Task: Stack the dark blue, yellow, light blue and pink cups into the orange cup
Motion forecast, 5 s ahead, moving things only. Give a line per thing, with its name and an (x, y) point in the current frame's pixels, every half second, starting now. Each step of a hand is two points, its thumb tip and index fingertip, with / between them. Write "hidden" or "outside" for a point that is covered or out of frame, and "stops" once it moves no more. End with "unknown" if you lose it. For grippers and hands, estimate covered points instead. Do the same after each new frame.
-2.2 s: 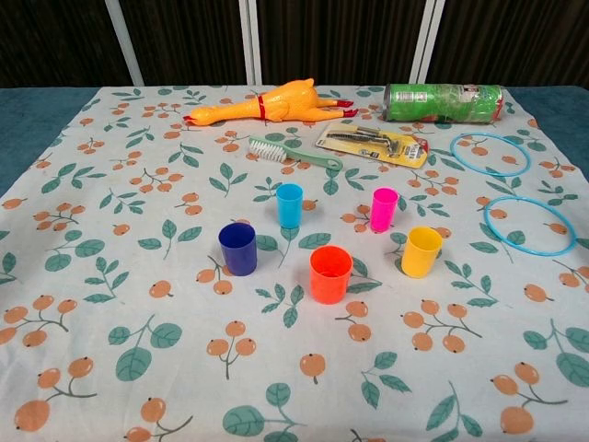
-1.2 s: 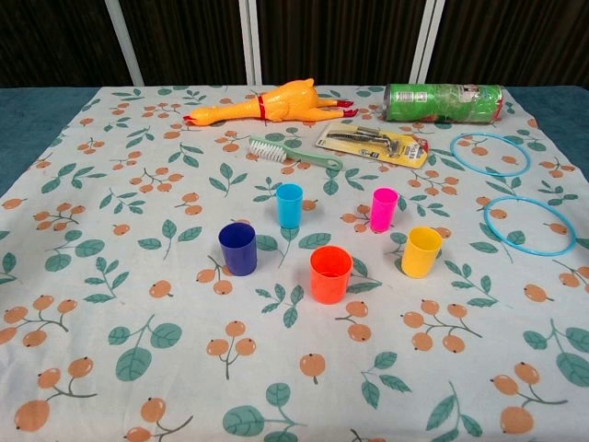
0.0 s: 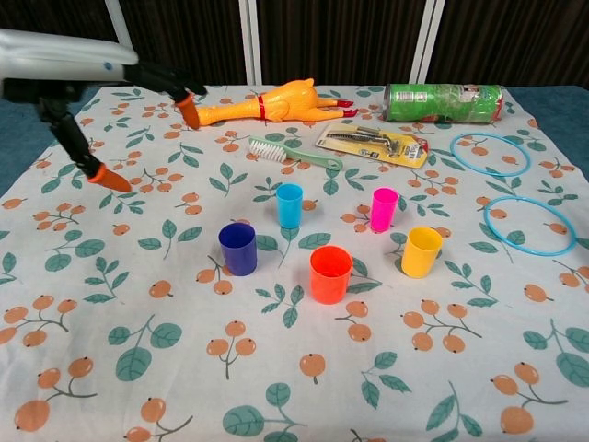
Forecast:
dark blue cup: (238, 249) (238, 249) (238, 249) (238, 249) (243, 248) (254, 237) (296, 219) (333, 224) (338, 241) (329, 257) (326, 268)
left robot hand: (128, 189)/(196, 126) (201, 232)/(255, 184) (221, 253)/(259, 217) (226, 258)/(256, 228) (230, 255)/(258, 228) (239, 243)/(266, 215) (279, 226)/(309, 194) (316, 232)/(346, 199) (323, 249)/(352, 217) (309, 256)/(354, 212) (280, 229)/(334, 168)

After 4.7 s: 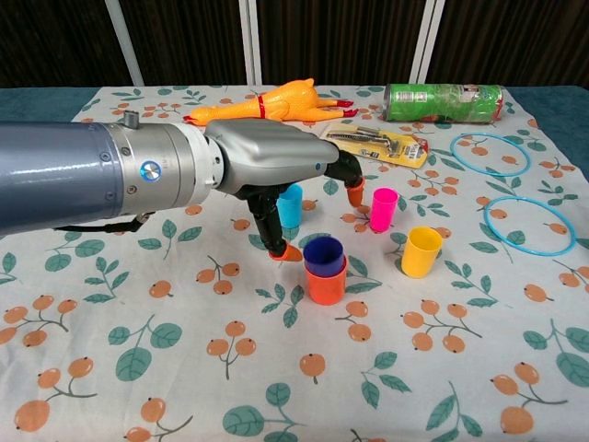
yellow cup: (421, 252) (421, 252) (421, 252) (421, 252) (421, 252) (421, 252) (421, 252) (421, 252) (420, 250) (417, 245) (391, 232)
left robot hand: (300, 257)/(356, 204) (267, 210)/(320, 143) (138, 146)/(186, 57) outside outside outside outside outside outside outside outside
right robot hand: outside outside outside outside (522, 213)/(480, 142) (496, 230)/(460, 174) (456, 248)/(430, 208) (437, 254)/(415, 218) (426, 255)/(410, 225) (423, 249)/(408, 219) (398, 236)/(382, 203)

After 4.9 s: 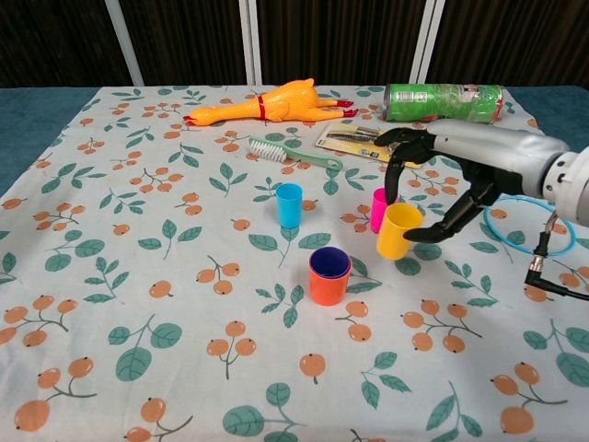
yellow cup: (399, 231) (361, 238) (331, 244) (332, 257) (329, 272) stops
left robot hand: outside outside outside outside outside (135, 172)/(177, 107) (197, 189)/(236, 133) (240, 208)/(275, 157) (274, 209)/(300, 171) (285, 208)/(303, 180) (285, 207)/(299, 183)
right robot hand: (406, 235)/(390, 202) (367, 242)/(351, 208) (337, 250)/(321, 214) (356, 255)/(331, 206) (448, 234)/(411, 158) outside outside outside outside outside outside

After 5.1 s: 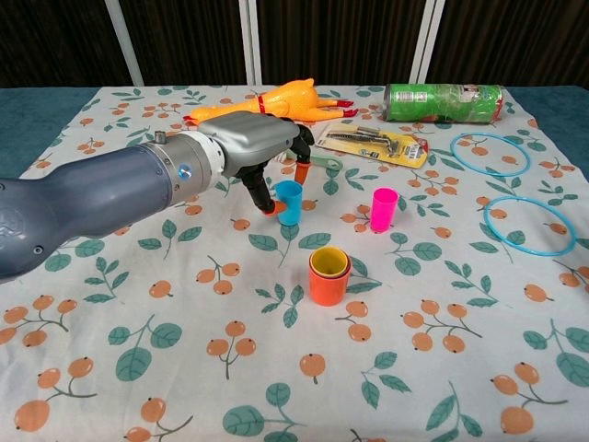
light blue cup: (289, 203) (324, 181) (337, 202) (336, 219) (329, 232) (326, 247) (329, 271) stops
left robot hand: (285, 206)/(298, 183) (318, 187)/(335, 159) (330, 209)/(351, 180) (327, 225)/(351, 196) (320, 237)/(345, 210) (314, 249)/(349, 213) (292, 244)/(362, 166) (203, 188)/(263, 91) (54, 153)/(84, 47) outside outside
right robot hand: outside outside outside outside outside outside outside (569, 225)/(548, 154) (467, 225)/(439, 167) (421, 220)/(398, 178) (400, 215)/(382, 182)

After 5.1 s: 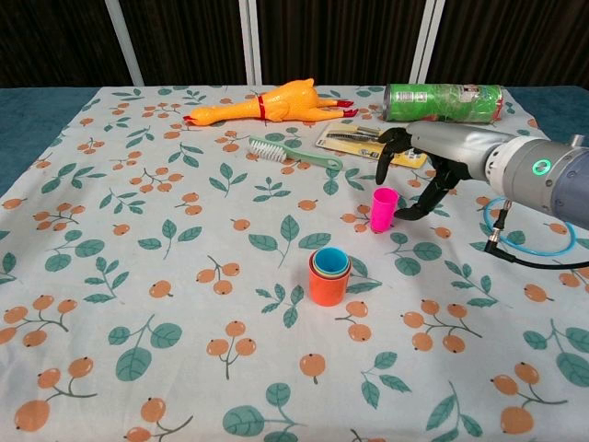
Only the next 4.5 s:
pink cup: (383, 210) (383, 209) (381, 203) (377, 199) (354, 216) (334, 232) (334, 247) (329, 270) stops
right robot hand: (397, 214)/(379, 182) (387, 214)/(376, 190) (383, 208)/(376, 183) (380, 205)/(372, 178) (359, 222)/(348, 191) (338, 239)/(327, 206) (344, 252)/(323, 202) (352, 270)/(307, 174) (484, 118)/(447, 2) outside

